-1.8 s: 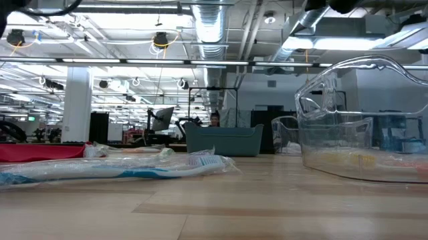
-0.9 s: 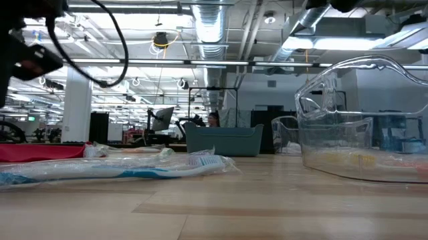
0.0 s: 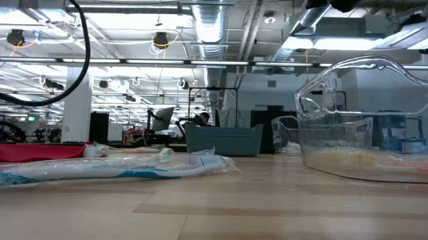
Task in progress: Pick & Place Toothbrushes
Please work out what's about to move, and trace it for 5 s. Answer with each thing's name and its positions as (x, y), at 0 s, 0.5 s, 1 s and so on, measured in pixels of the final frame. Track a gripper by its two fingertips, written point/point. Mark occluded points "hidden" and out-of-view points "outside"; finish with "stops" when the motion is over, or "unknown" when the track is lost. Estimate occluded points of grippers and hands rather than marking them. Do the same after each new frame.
wrapped blue and white toothbrush: (107, 169) (107, 169) (107, 169) (107, 169) (107, 169) (107, 169) (107, 169) (107, 169) (115, 170) (130, 174) (159, 183)
wrapped purple and white toothbrush: (134, 162) (134, 162) (134, 162) (134, 162) (134, 162) (134, 162) (134, 162) (134, 162) (136, 164) (144, 167) (135, 167)
robot's left gripper: outside outside outside outside (120, 49)/(120, 49) (139, 91)/(139, 91) (112, 111)/(112, 111) (115, 137)/(110, 137) (104, 156)/(91, 158) (111, 182)/(98, 186) (102, 187)/(100, 188)

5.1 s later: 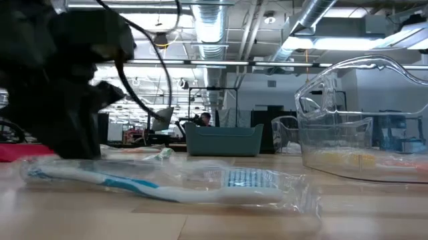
wrapped purple and white toothbrush: (132, 167) (150, 33) hidden hidden hidden hidden hidden hidden hidden hidden hidden
robot's left gripper: (101, 170)/(99, 171) (124, 51)/(123, 50) outside outside outside outside outside outside outside outside outside
robot's right gripper: outside outside outside outside outside outside outside outside outside outside (268, 41)/(268, 41)

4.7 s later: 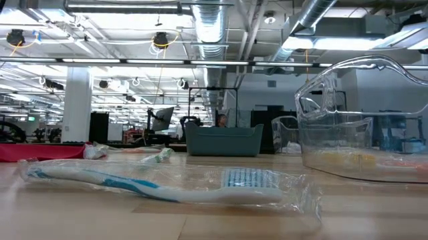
wrapped purple and white toothbrush: hidden hidden (317, 113) (328, 132) (328, 135) (328, 137) (327, 141) (327, 144) stops
robot's left gripper: outside outside outside (140, 13)/(140, 13) (149, 19)/(149, 18) (148, 17)/(148, 16) (148, 18)/(148, 15) (148, 17)/(148, 15) (149, 17)/(149, 14) (148, 20)/(149, 17) (161, 75)/(166, 74)
robot's right gripper: outside (283, 67)/(283, 67) (307, 104)/(307, 104) (328, 131)/(328, 131) (328, 134)/(328, 134) (329, 135)/(328, 134) (326, 134)/(325, 133) (311, 114)/(313, 113) (268, 78)/(269, 79) (232, 28)/(232, 34) outside/(234, 11)

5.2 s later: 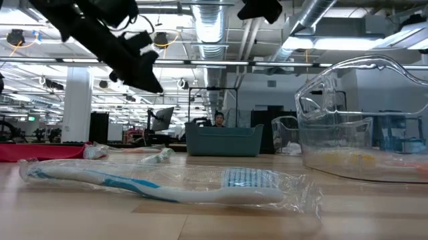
wrapped orange and white toothbrush: (130, 149) (130, 149) (130, 149) (130, 149) (126, 150) (123, 147) (120, 127) (125, 111) (126, 92) (124, 78) (132, 76)
robot's left gripper: (158, 91)/(162, 90) (141, 115)/(151, 116) (148, 140)/(161, 141) (142, 146)/(155, 147) (134, 153)/(147, 154) (137, 157)/(138, 157) (137, 128)/(138, 128) (149, 109)/(149, 108) (149, 88)/(149, 87) (145, 85)/(144, 84) (150, 94)/(150, 93)
robot's right gripper: (244, 2)/(240, 16) (231, 16)/(229, 28) outside/(223, 8) outside/(225, 1) outside outside outside outside outside/(222, 8) (191, 30)/(192, 41) (174, 61)/(178, 69)

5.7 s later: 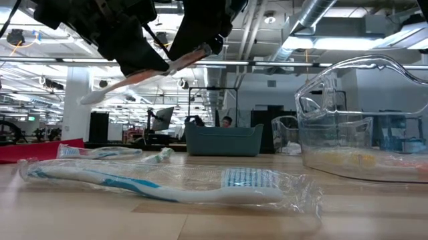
wrapped orange and white toothbrush: (144, 75) (144, 75) (144, 75) (143, 71) (201, 28) (316, 19) (372, 67) (395, 112) (397, 133) (393, 143) (388, 153)
robot's left gripper: (168, 72)/(167, 71) (168, 71)/(168, 70) (167, 70)/(166, 69) (166, 32)/(159, 17) outside outside outside outside outside outside outside
robot's right gripper: (171, 61)/(176, 69) (177, 65)/(180, 71) (179, 68)/(180, 69) (177, 64)/(178, 65) (224, 18)/(225, 19) (358, 3)/(357, 5) outside outside outside outside outside/(419, 85)

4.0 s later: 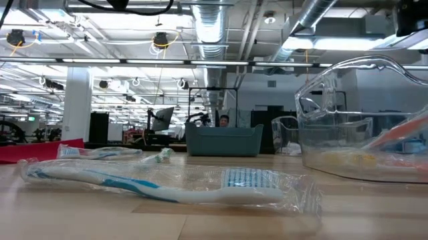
wrapped orange and white toothbrush: (397, 133) (393, 143) (388, 153) stops
robot's left gripper: outside outside outside outside outside outside (142, 9)/outside (125, 23)/(96, 7) (117, 68)/(73, 66) (114, 127)/(56, 133) (106, 154)/(46, 164)
robot's right gripper: outside outside outside/(419, 85) outside/(313, 7) outside outside outside outside outside outside outside

